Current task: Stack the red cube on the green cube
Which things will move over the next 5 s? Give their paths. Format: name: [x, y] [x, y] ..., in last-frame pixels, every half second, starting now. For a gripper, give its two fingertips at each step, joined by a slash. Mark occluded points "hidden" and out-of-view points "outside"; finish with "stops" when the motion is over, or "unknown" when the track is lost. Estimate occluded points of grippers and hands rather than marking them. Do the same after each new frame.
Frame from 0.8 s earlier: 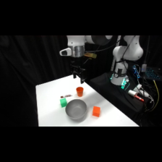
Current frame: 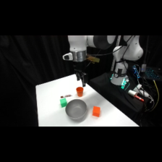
red cube: [96, 111] [96, 111] [96, 111] [96, 111] [96, 111] [96, 111] [96, 111] [96, 112] [99, 111] [99, 106] [90, 97]
gripper: [78, 80]/[84, 86] [86, 85]/[92, 92] [92, 88]/[97, 97] [98, 96]/[103, 106] [100, 100]/[103, 111] [99, 104]/[101, 115] [96, 106]/[97, 117] [95, 110]/[95, 116] [97, 110]/[98, 116] [98, 104]/[100, 110] [89, 95]/[91, 101]

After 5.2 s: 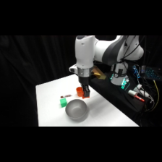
red cube: [86, 94] [75, 88] [69, 89] [66, 92] [64, 95] [62, 97] [62, 98] [62, 99] stops
gripper: [83, 92]/[85, 97] [72, 85]/[73, 89] [67, 87]/[69, 91] [65, 91]/[67, 95] [62, 94]/[64, 98] [60, 96]/[62, 99] [61, 97]/[62, 101] [60, 96]/[63, 102] [61, 96]/[64, 103] [59, 91]/[62, 98] [57, 83]/[60, 89]

